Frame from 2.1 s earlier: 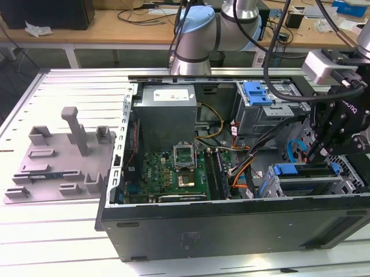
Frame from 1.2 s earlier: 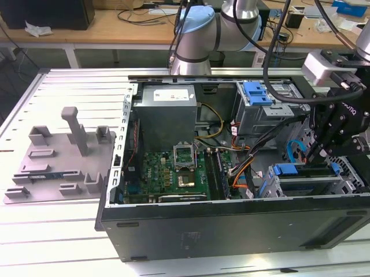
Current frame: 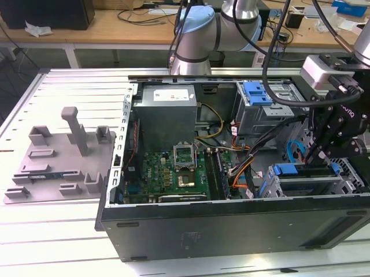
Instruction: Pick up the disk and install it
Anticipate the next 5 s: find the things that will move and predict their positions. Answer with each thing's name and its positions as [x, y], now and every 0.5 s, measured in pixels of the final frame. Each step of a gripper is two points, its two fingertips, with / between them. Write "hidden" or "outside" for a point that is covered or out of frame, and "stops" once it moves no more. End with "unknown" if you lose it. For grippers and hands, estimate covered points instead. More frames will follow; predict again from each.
gripper: [312, 159]/[314, 162] [311, 160]/[313, 163] [311, 160]/[313, 163] [310, 162]/[312, 164] [310, 162]/[311, 165] [309, 163]/[311, 166] [307, 158]/[312, 167] [311, 152]/[317, 161] [317, 140]/[324, 149] [309, 138]/[315, 147] [304, 141]/[304, 141]

